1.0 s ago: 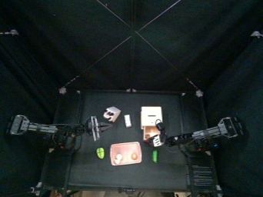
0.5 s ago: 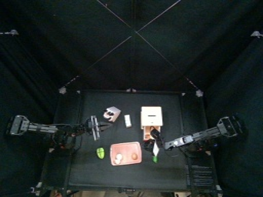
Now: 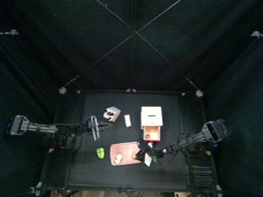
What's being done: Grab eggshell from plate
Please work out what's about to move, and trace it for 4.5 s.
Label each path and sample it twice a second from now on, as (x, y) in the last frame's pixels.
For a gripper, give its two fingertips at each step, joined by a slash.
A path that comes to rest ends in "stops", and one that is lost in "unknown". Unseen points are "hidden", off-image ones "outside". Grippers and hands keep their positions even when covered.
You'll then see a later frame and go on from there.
robot's left gripper: (110, 123)/(111, 128) (110, 123)/(111, 128) (110, 125)/(111, 129) (110, 130)/(110, 134) stops
robot's right gripper: (135, 160)/(136, 154) (133, 161)/(135, 152) (132, 161)/(136, 153) (133, 158)/(138, 150) (132, 162)/(136, 153) (132, 161)/(136, 152) (132, 159)/(136, 151) stops

